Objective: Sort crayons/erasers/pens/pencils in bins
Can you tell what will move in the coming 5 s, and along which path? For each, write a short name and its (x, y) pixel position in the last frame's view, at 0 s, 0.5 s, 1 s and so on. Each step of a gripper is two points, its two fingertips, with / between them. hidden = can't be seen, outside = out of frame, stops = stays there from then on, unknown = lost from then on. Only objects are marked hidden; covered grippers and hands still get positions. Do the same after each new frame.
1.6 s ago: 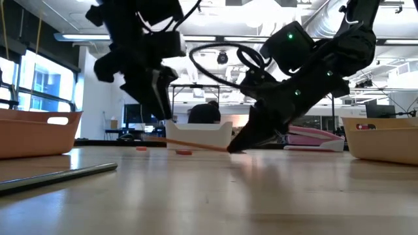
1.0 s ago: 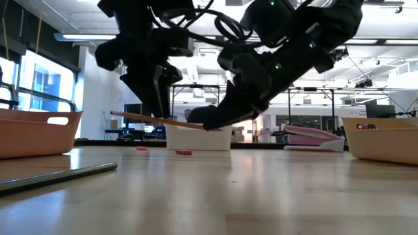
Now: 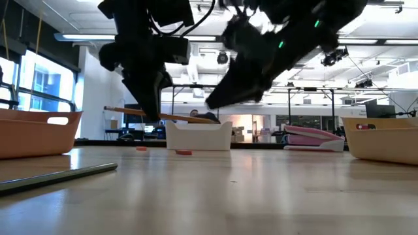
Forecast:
orange pencil: (162, 116) (112, 87) (61, 59) (50, 78) (39, 97) (33, 113) hidden hidden hidden hidden hidden
robot's left gripper: (162, 122)/(162, 122) (140, 121)/(140, 121) (75, 69)/(75, 69) (23, 92)/(23, 92) (18, 103)/(19, 103) (8, 117)/(8, 117) outside (6, 115)/(9, 119) (108, 60)/(108, 60) (166, 77)/(166, 77) (167, 72)/(167, 72)
robot's right gripper: (208, 104)/(210, 107) (253, 82)/(252, 85) (260, 79)/(260, 79) (259, 74)/(259, 74) (259, 73)/(259, 73) (260, 69)/(260, 69) (261, 67)/(261, 67) (264, 74)/(264, 74) (260, 76)/(260, 76) (255, 91)/(255, 91) (223, 114)/(224, 114)

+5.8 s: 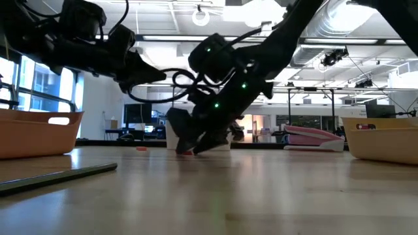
red eraser: (184, 153) (187, 153) (206, 133) (263, 104) (350, 95) (384, 115) hidden hidden hidden hidden hidden
robot's left gripper: (166, 77)/(166, 77) (163, 85)/(163, 85) (159, 96)/(159, 96) (159, 95)/(159, 95) (159, 95)/(159, 95) (159, 95)/(159, 95) (160, 95)/(160, 95) (160, 96)/(160, 96) (168, 86)/(168, 86) (127, 57)/(127, 57) (5, 52)/(5, 52)
robot's right gripper: (180, 153)/(195, 153) (189, 156)/(192, 156) (204, 135)/(207, 135) (254, 98)/(256, 99) (363, 71)/(365, 71) (387, 131)/(390, 132) (389, 143)/(396, 143) (379, 110)/(379, 111) (294, 80)/(294, 81) (273, 62)/(273, 62) (266, 61)/(266, 61)

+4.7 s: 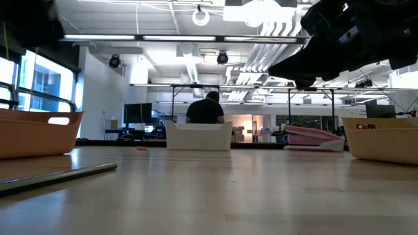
green pen: hidden hidden hidden hidden hidden (5, 168) (15, 147) (50, 125) (109, 105) (169, 86) (199, 95)
robot's left gripper: (80, 55)/(80, 55) outside outside outside outside outside outside outside (133, 94)/(133, 94) (169, 79)/(169, 79) (186, 95)/(186, 95)
robot's right gripper: (270, 71)/(270, 71) (270, 54)/(270, 54) (274, 44)/(274, 44) (277, 47)/(277, 47) (277, 45)/(277, 45) (277, 45)/(277, 45) (273, 40)/(273, 40) (273, 40)/(273, 40) (273, 40)/(273, 40) (272, 43)/(272, 43) (267, 47)/(267, 47)

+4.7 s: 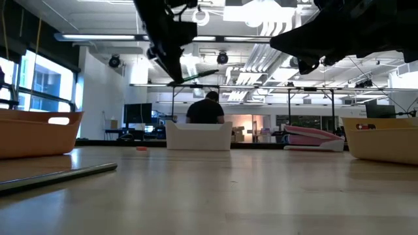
green pen: (193, 78) (202, 106) (204, 126) (205, 127) hidden hidden hidden hidden hidden hidden hidden
robot's left gripper: (178, 82)/(178, 82) (188, 109)/(189, 109) (187, 128)/(187, 128) (186, 129)/(188, 129) (192, 119)/(192, 119) (158, 97)/(158, 97) (143, 125)/(148, 124) (134, 128)/(147, 126) (133, 146)/(147, 145) (124, 148)/(135, 149) (127, 150)/(133, 151)
robot's right gripper: (272, 43)/(272, 43) (266, 48)/(266, 48) (264, 51)/(264, 51) (265, 52)/(265, 52) (267, 64)/(267, 64) (265, 68)/(265, 68) stops

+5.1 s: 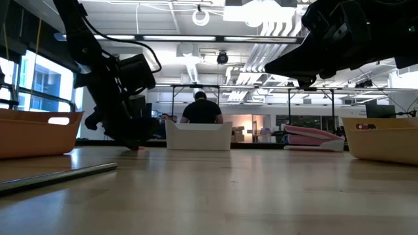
coral pink eraser: (139, 148) (139, 148) (138, 149) (138, 149) (139, 149) (153, 151) (174, 154) (194, 157) (202, 152) (210, 146) (213, 144)
robot's left gripper: (128, 150)/(132, 151) (132, 151)/(132, 151) (136, 147)/(137, 148) (129, 143)/(142, 142) (134, 149)/(144, 149) (144, 151)/(146, 152) (181, 144)/(182, 144) (199, 154)/(200, 155) (213, 148)/(214, 149) (221, 139)/(222, 139) (223, 140)/(224, 140)
robot's right gripper: (266, 68)/(266, 68) (266, 69)/(266, 69) (267, 72)/(267, 72) (267, 73)/(267, 73) (267, 73)/(267, 73) (268, 75)/(268, 75) (263, 89)/(263, 89) (240, 135)/(240, 137) (222, 156)/(220, 153) (220, 151)/(218, 150) (220, 150)/(218, 150)

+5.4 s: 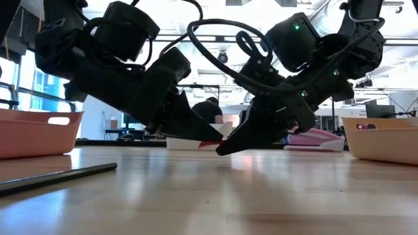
coral pink eraser: (212, 144) (216, 139) (238, 108) (317, 76) (387, 113) hidden hidden hidden hidden hidden hidden
robot's left gripper: (224, 141)/(226, 141) (202, 112)/(205, 110) (166, 78)/(166, 77) (163, 78)/(163, 78) (163, 78)/(163, 78) (163, 78)/(163, 78) (165, 77)/(165, 77) (193, 93)/(193, 93) (184, 85)/(184, 85) (141, 89)/(141, 89) (63, 144)/(67, 143)
robot's right gripper: (220, 151)/(219, 151) (222, 153)/(221, 153) (237, 111)/(237, 113) (317, 75)/(319, 78) (405, 109)/(409, 110) (411, 137)/(416, 136) (415, 145)/outside (376, 104)/(376, 104) (308, 67)/(308, 67) (310, 64)/(310, 64) (316, 61)/(316, 61)

